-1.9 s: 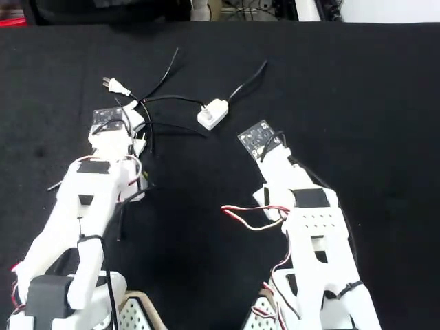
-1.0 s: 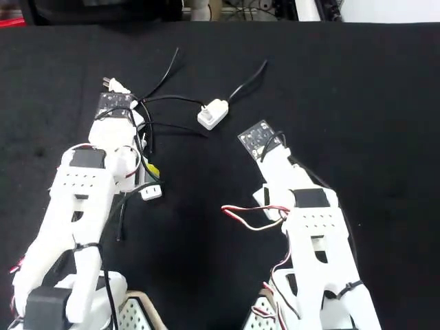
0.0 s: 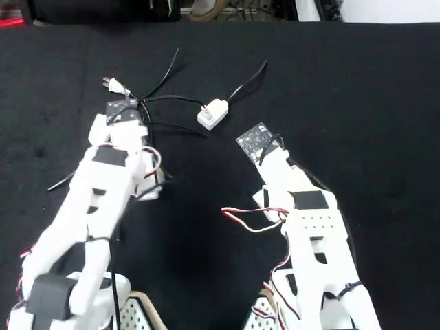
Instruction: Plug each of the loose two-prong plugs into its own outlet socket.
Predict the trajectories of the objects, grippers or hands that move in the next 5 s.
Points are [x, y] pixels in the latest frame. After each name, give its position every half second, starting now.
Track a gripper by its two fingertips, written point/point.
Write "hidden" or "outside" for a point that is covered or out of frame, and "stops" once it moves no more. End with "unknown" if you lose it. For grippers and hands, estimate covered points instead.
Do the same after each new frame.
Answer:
white outlet socket with black cord: [147, 184] [179, 199] [197, 213] [209, 206] [209, 206] [209, 206] hidden [209, 206] stops
white two-prong plug with black cord: hidden [138, 148] [138, 148] [138, 148] hidden [138, 148] [138, 148] hidden hidden hidden [165, 163]
left gripper: [137, 177]/[157, 177] [171, 189]/[190, 195] [193, 202]/[209, 215] [201, 193]/[216, 211] [165, 186]/[189, 198] [85, 195]/[112, 194] [70, 201]/[96, 199] [69, 201]/[93, 199] [70, 202]/[94, 200] [72, 203]/[96, 201] [75, 204]/[99, 202]
right gripper: [264, 197]/[276, 188] [271, 193]/[284, 185] [286, 185]/[300, 180] [290, 185]/[305, 180] [271, 181]/[287, 175] [176, 166]/[196, 153] [137, 156]/[157, 147] [129, 151]/[151, 148] [129, 149]/[146, 149] [135, 151]/[147, 149] [161, 167]/[171, 159]

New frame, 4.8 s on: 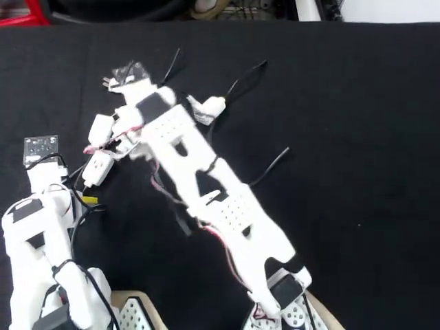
white two-prong plug with black cord: [145, 151] [196, 181] [246, 213] [266, 226] [266, 227] [265, 228] [264, 232] [264, 237] hidden hidden hidden
white outlet socket with plug inserted: [208, 110] [202, 106] stops
left gripper: [74, 203]/[98, 201] [77, 205]/[101, 204] [85, 209]/[107, 210] [90, 212]/[112, 213] stops
right gripper: [139, 154]/[151, 148] [195, 186]/[201, 176] [248, 219]/[249, 207] [267, 232]/[268, 220] [266, 233]/[268, 221] [265, 234]/[267, 221] [264, 238]/[265, 226] [265, 242]/[264, 231] [268, 246]/[266, 235] [271, 246]/[269, 235] [263, 228]/[264, 216]

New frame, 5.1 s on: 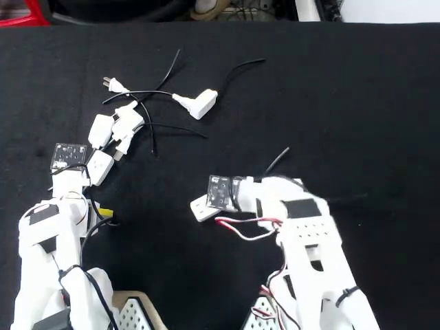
white two-prong plug with black cord: hidden hidden hidden [263, 206] [263, 207] [262, 208] [262, 212] [250, 209] hidden hidden hidden
left gripper: [91, 212]/[113, 213] [91, 212]/[113, 213] [91, 212]/[113, 213] [91, 212]/[113, 213] [91, 212]/[113, 213] [91, 212]/[113, 213] [91, 212]/[113, 213] [91, 212]/[113, 213] [93, 202]/[121, 204] [99, 162]/[145, 163] [130, 154]/[175, 170]
right gripper: [261, 223]/[263, 211] [262, 221]/[263, 208] [263, 218]/[264, 205] [265, 213]/[265, 201] [265, 213]/[265, 200] [263, 214]/[263, 202] [263, 217]/[264, 205] [251, 214]/[252, 203] [220, 208]/[225, 197] [198, 194]/[207, 185] [191, 188]/[201, 179]

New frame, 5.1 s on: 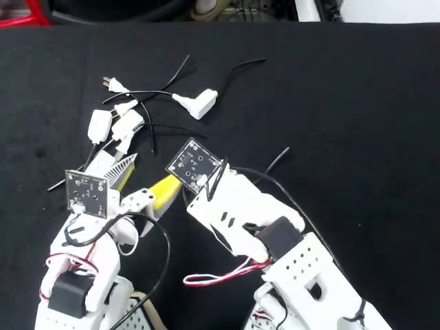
left gripper: [137, 154]/[181, 175] [142, 152]/[177, 169] [144, 156]/[176, 173] [151, 162]/[184, 178] [140, 173]/[164, 184] [128, 183]/[144, 189] [124, 188]/[136, 191] stops
right gripper: [190, 187]/[200, 178] [187, 191]/[197, 182] [188, 192]/[198, 184] [190, 187]/[199, 178] [208, 206]/[215, 196] [226, 224]/[231, 213] [235, 231]/[239, 219] [247, 227]/[251, 213] [263, 219]/[267, 204] [263, 201]/[284, 196] [252, 206]/[273, 213]

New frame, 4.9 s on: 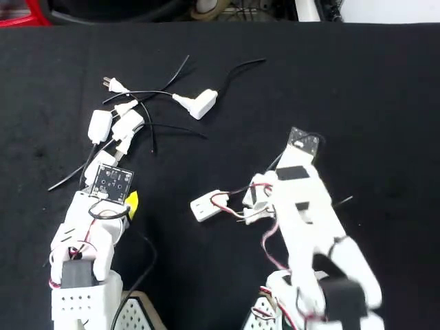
white two-prong plug with black cord: [254, 215] [250, 212] [254, 208] [255, 209] [252, 209] [250, 211] [251, 219] [253, 225] [252, 225] [252, 230] [249, 229]
right gripper: [252, 206]/[274, 214] [252, 205]/[269, 212] [252, 200]/[265, 204] [250, 203]/[262, 205] [247, 205]/[259, 206] [244, 209]/[257, 208] [245, 215]/[258, 215] [247, 218]/[260, 218] [247, 220]/[259, 219] [246, 225]/[258, 223] [243, 223]/[255, 221]

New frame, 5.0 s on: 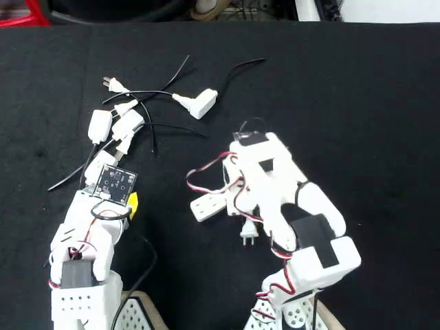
white two-prong plug with black cord: [249, 229] [260, 212] [269, 204] [276, 210] [275, 211] [272, 217] [266, 213] [236, 185] [192, 158] [175, 175] [177, 189]
left gripper: [124, 188]/[136, 192] [124, 188]/[136, 192] [124, 188]/[136, 192] [124, 188]/[136, 192] [124, 188]/[136, 192] [124, 188]/[136, 192] [124, 188]/[136, 192] [124, 186]/[140, 190] [130, 179]/[154, 187] [148, 177]/[174, 194] [150, 175]/[178, 195]
right gripper: [243, 223]/[255, 221] [253, 211]/[265, 206] [262, 205]/[273, 198] [269, 210]/[278, 202] [267, 211]/[277, 204] [266, 217]/[276, 209] [260, 214]/[271, 207] [230, 188]/[242, 182] [185, 162]/[199, 156] [167, 176]/[184, 170] [170, 189]/[189, 184]

